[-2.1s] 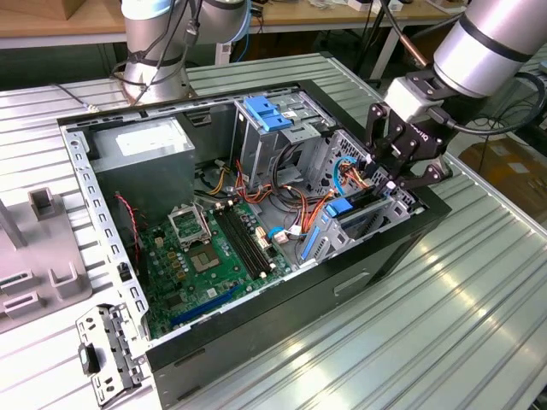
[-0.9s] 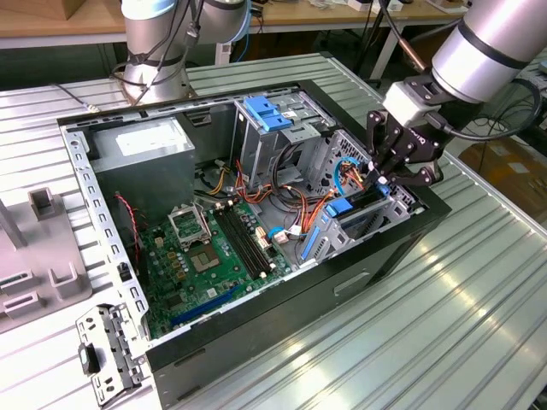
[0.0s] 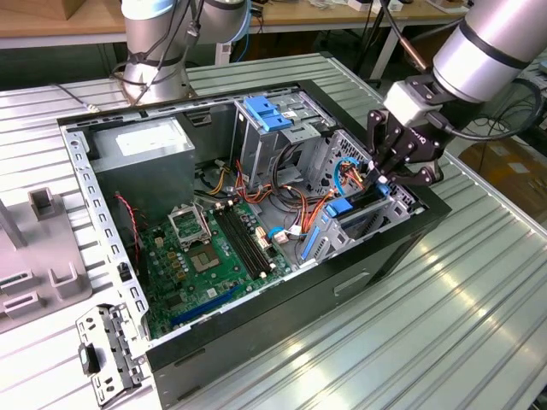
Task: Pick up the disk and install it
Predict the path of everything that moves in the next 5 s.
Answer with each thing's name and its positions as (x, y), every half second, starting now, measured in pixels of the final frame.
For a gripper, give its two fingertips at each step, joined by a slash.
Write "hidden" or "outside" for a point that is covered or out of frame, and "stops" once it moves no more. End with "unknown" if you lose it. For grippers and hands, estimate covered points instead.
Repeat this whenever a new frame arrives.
gripper: (378, 181)/(378, 181) (381, 177)/(381, 178) (384, 173)/(385, 174) (388, 170)/(388, 171) (390, 168)/(390, 168) (390, 167)/(390, 168) (390, 167)/(390, 168) (376, 152)/(390, 169) (372, 154)/(386, 171) (368, 158)/(382, 175) (367, 159)/(381, 176)

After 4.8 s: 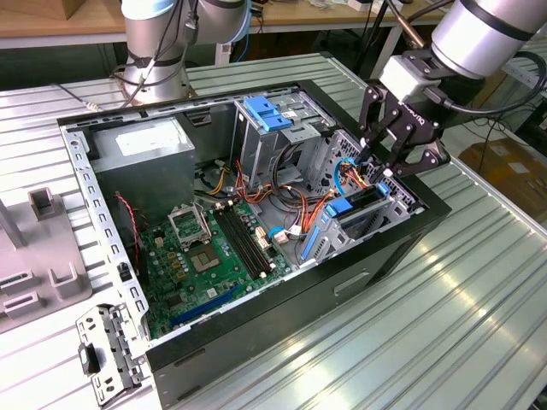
gripper: (367, 159)/(381, 176) (369, 161)/(380, 174) (374, 167)/(374, 168) (374, 168)/(374, 168) (370, 163)/(379, 173) (370, 163)/(379, 174) (368, 164)/(377, 175) (367, 167)/(376, 177) (370, 170)/(373, 174) stops

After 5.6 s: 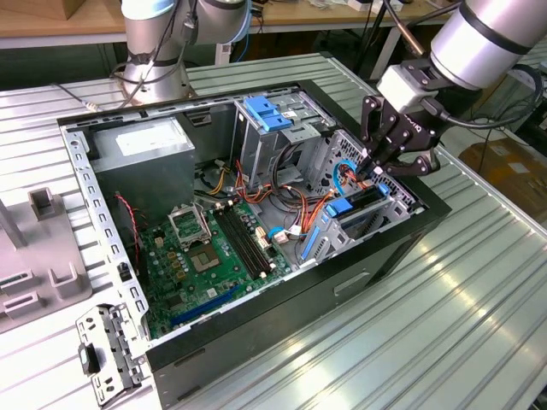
gripper: (368, 168)/(371, 171) (369, 168)/(371, 172) (368, 169)/(371, 172) (367, 170)/(370, 173) (367, 171)/(369, 174) (367, 172)/(370, 175) (367, 173)/(370, 176) (368, 175)/(371, 179) (368, 177)/(370, 181) stops

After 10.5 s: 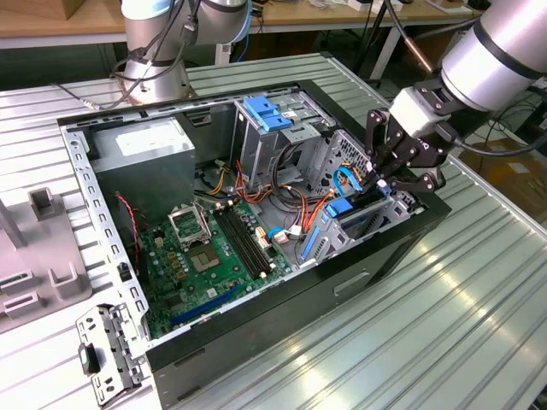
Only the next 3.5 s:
gripper: (371, 178)/(376, 185) (372, 182)/(372, 183) (371, 184)/(371, 184) (371, 185)/(371, 185) (373, 181)/(373, 181) (378, 177)/(378, 177) (383, 171)/(384, 171) (385, 169)/(385, 169)

